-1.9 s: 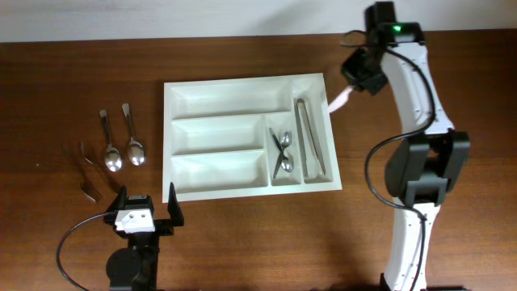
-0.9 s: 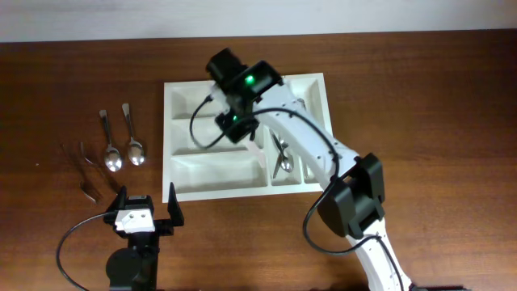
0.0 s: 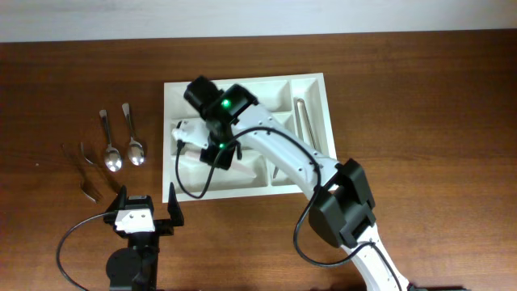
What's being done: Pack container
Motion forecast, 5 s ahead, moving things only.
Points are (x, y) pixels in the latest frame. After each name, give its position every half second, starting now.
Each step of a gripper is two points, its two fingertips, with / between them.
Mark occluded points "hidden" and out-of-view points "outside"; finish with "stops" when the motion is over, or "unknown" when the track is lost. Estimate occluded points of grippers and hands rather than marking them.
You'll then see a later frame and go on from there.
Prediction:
pale pink plastic knife: (223, 164) (224, 171) (225, 178) stops
large metal spoon: (132, 136) (132, 136) (132, 136) (132, 136) (132, 136) (132, 136) (132, 136) (132, 136) (132, 136) (134, 135) (131, 125)
left gripper: (124, 186)/(172, 183) (124, 186)/(172, 183) (124, 186)/(172, 183) (124, 186)/(172, 183) (97, 178)/(153, 172) (66, 95)/(133, 98) (73, 109)/(125, 103) (97, 117)/(134, 110) (116, 129)/(144, 123) (126, 132)/(143, 129) (127, 121)/(135, 119)
right gripper: (220, 167)/(222, 159) (253, 116)/(269, 110) (286, 66)/(317, 60) (379, 57)/(409, 62) stops

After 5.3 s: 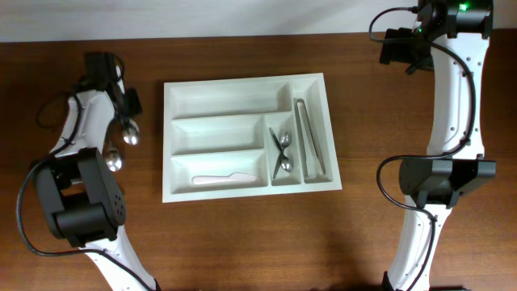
large metal spoon: (125, 112) (174, 66) (212, 89) (241, 108) stops
large metal spoon: (110, 142) hidden hidden (110, 142) (110, 142) (110, 142) (110, 142) (111, 141) (138, 50) (218, 76) (240, 97)
left gripper: (121, 107)/(129, 106) (168, 70)/(174, 74) (202, 89)/(206, 95) (213, 103)/(218, 109) (131, 99)/(153, 100) (98, 115)/(125, 113) (100, 141)/(121, 137) (106, 138)/(113, 136) (132, 61)/(141, 64) (207, 79)/(211, 85) (223, 92)/(228, 101)

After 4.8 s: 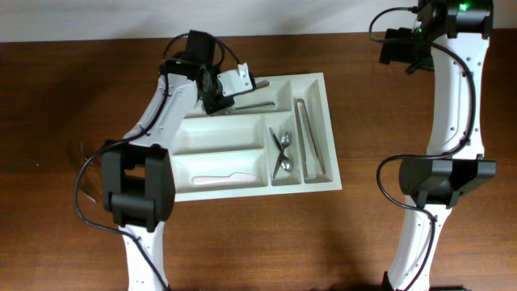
metal fork: (101, 171) (101, 171) (101, 171) (101, 171) (101, 171) (103, 168) (108, 154) (158, 100) (198, 106) (218, 129) (221, 138)
left gripper: (225, 95)/(227, 101) (221, 87)/(230, 100) (142, 109)/(165, 109) (94, 134)/(124, 125) (94, 160)/(122, 147) (97, 168)/(111, 161) (104, 154)/(112, 151) (151, 103)/(158, 107) (193, 106)/(196, 113) (210, 120)/(213, 131) (152, 116)/(164, 124)

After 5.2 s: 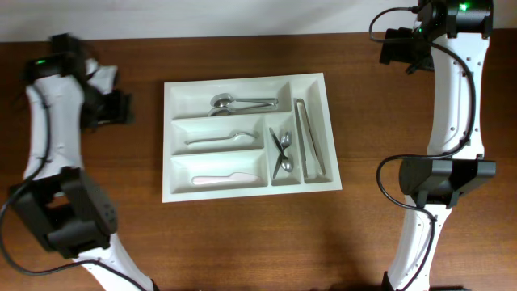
metal fork: hidden (82, 175) (82, 175) (104, 144) (126, 114) (148, 83) (238, 108) (230, 131) (221, 145) stops
left gripper: (111, 110)/(131, 115) (68, 166)/(92, 154) (71, 176)/(92, 168) (95, 151)/(111, 146) (118, 126)/(130, 124) (141, 100)/(149, 103) (209, 116)/(212, 122) (205, 136)/(208, 142) (200, 136)/(203, 150) (139, 63)/(162, 74) (90, 68)/(126, 70)

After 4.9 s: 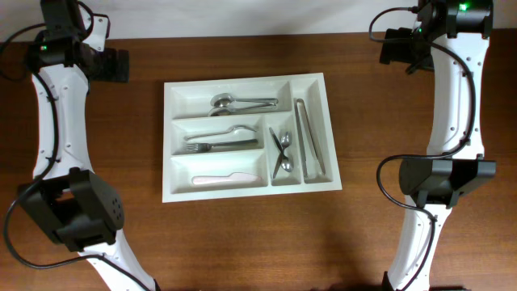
left gripper: (90, 68)/(126, 70) (89, 68)/(125, 70) (89, 68)/(125, 70) (89, 68)/(125, 70) (89, 68)/(125, 70) (89, 68)/(125, 70) (89, 68)/(125, 70) (89, 68)/(125, 70) (89, 68)/(125, 70) (89, 68)/(125, 70) (25, 51)/(83, 50)
right gripper: (382, 56)/(412, 62) (397, 52)/(432, 59) (452, 48)/(505, 56) (427, 96)/(477, 104) (401, 143)/(448, 152) (385, 165)/(430, 174) (369, 170)/(416, 172) (361, 173)/(408, 170) stops

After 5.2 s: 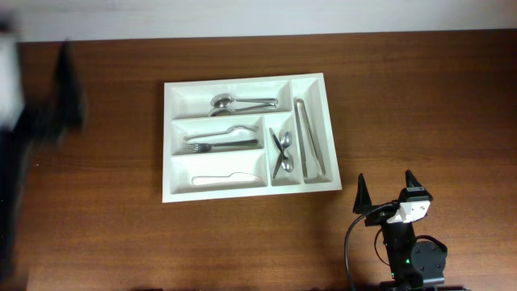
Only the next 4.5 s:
left gripper: (0, 44)/(65, 42) (51, 108)/(111, 106) (103, 171)/(156, 169) (123, 183)/(171, 181) (128, 183)/(175, 183) stops

